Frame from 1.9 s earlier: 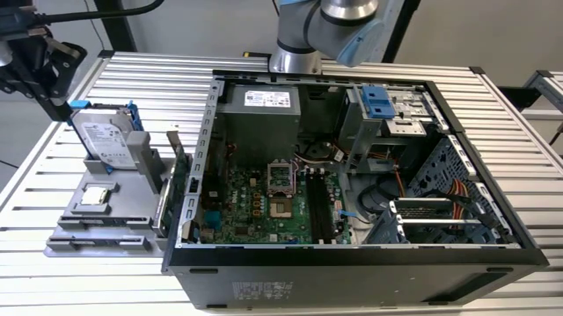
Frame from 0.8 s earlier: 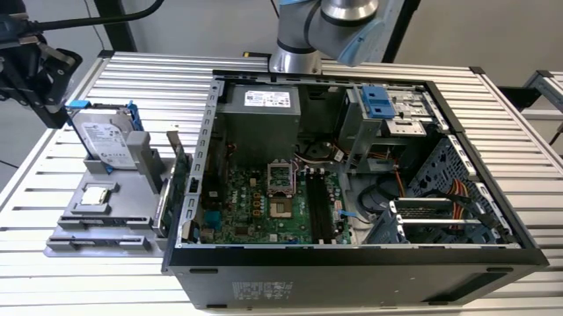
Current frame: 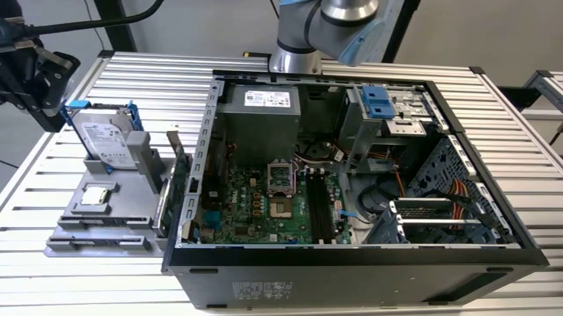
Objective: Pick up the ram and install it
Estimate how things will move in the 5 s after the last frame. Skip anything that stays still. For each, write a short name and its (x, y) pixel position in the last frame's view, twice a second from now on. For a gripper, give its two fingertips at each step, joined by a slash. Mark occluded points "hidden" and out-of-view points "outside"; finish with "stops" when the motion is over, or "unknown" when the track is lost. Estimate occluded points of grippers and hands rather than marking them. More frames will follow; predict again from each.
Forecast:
gripper: (58, 125)/(58, 125) (58, 126)/(58, 126) (56, 129)/(56, 129) (53, 132)/(53, 132) (52, 135)/(52, 135) (49, 140)/(49, 140) (51, 143)/(51, 143) stops

